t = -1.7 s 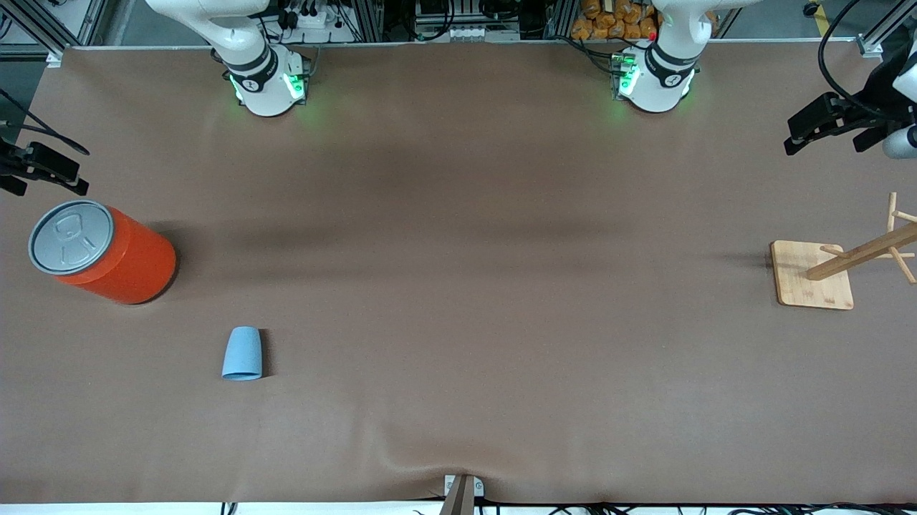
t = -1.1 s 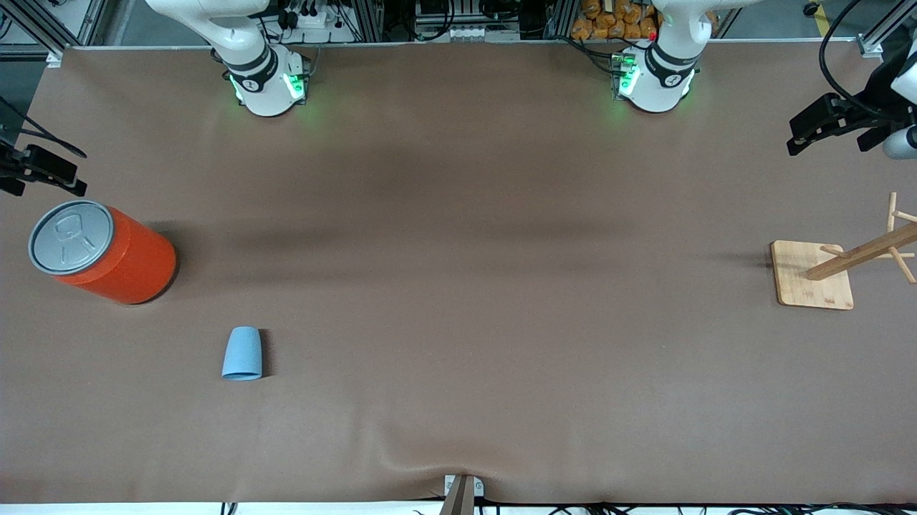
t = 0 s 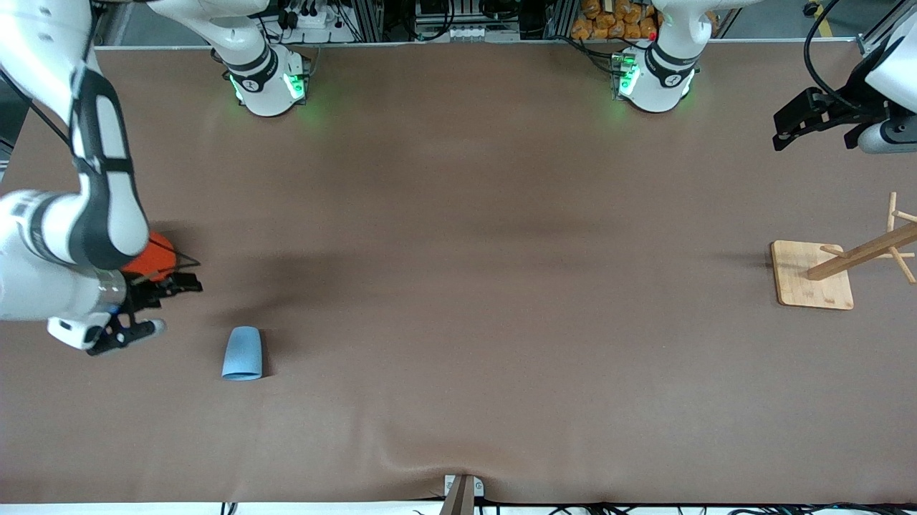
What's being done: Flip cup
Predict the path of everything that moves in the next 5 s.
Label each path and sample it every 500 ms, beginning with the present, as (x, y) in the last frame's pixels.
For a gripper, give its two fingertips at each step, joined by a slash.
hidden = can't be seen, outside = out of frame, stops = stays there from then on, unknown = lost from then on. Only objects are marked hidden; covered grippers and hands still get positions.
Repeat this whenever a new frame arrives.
light blue cup: (244, 353) (244, 353) (244, 353) (242, 355) (239, 358) (239, 360) (241, 362) (270, 347) (336, 312) (423, 275) (467, 246)
robot's right gripper: (159, 303)/(198, 288) (185, 341)/(222, 320) (206, 347)/(242, 328) (214, 358)/(250, 341) (215, 361)/(251, 345) (220, 360)/(249, 348) (221, 363)/(249, 346) (234, 360)/(256, 335) (318, 323)/(329, 291) (423, 289)/(421, 257) (478, 251)/(468, 223)

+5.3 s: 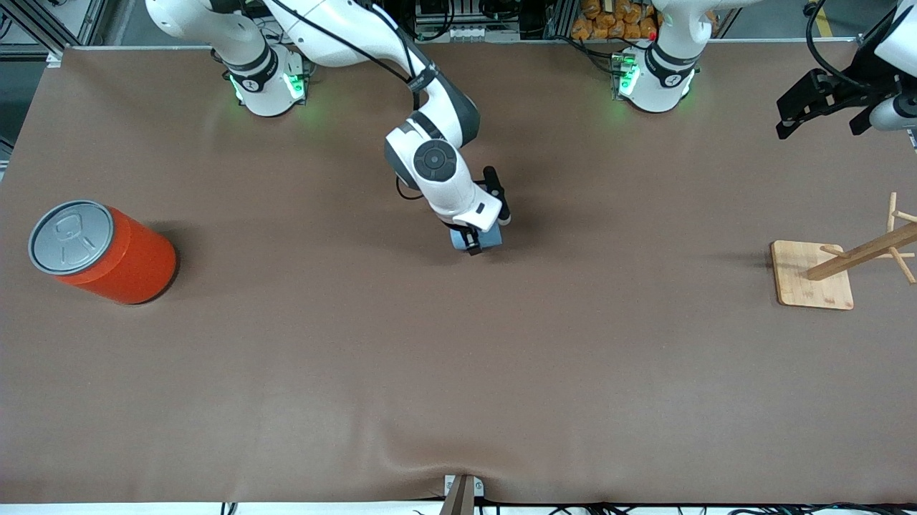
robot's left gripper: (782, 135)/(849, 130) (779, 135)/(845, 131) (740, 148)/(799, 149) (642, 186)/(694, 194) (562, 226)/(602, 230) (526, 224)/(553, 221) (508, 216)/(527, 211) (495, 219)/(509, 216) (485, 221)/(498, 218) (473, 222)/(483, 218) (479, 236)/(480, 236)
robot's right gripper: (475, 247)/(467, 221) (467, 249)/(462, 221) (462, 245)/(459, 211) (454, 236)/(456, 199) (443, 232)/(449, 194) (420, 243)/(430, 205) (363, 293)/(387, 259) (255, 300)/(288, 274) (154, 262)/(192, 240) (95, 206)/(143, 194) (57, 180)/(113, 173)

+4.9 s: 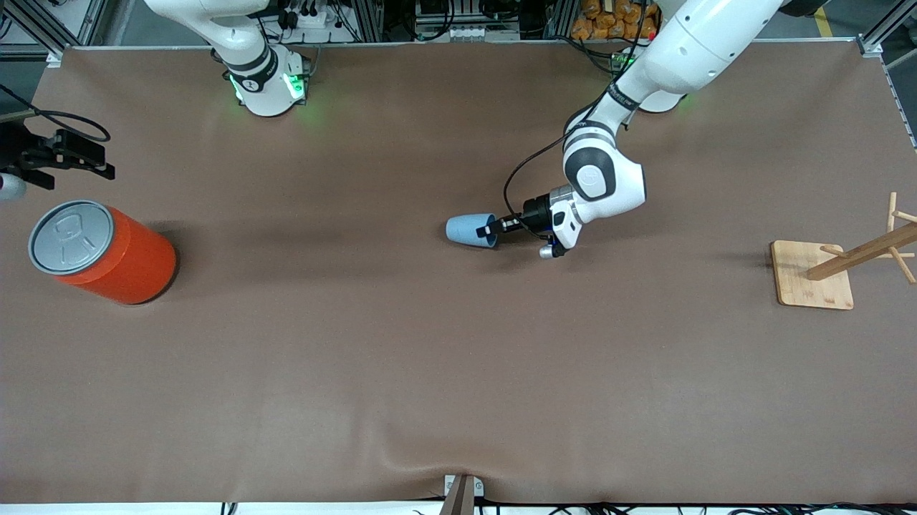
light blue cup: (471, 230) (516, 246) (616, 260) (648, 263) (662, 270) stops
robot's left gripper: (477, 233)/(478, 233) (512, 253)/(513, 253) (616, 266)/(618, 266) (643, 268)/(646, 267) (655, 271)/(657, 271) (649, 280)/(652, 279) (648, 276)/(677, 273) (669, 267)/(716, 260) (690, 247)/(740, 238) (720, 215)/(778, 207) (744, 185)/(810, 183)
robot's right gripper: (56, 184)/(112, 174) (42, 165)/(105, 162) (40, 151)/(103, 151) (42, 150)/(105, 152) (37, 156)/(100, 158) (23, 167)/(84, 170) (29, 168)/(90, 170) (38, 182)/(102, 184) (34, 188)/(97, 191) stops

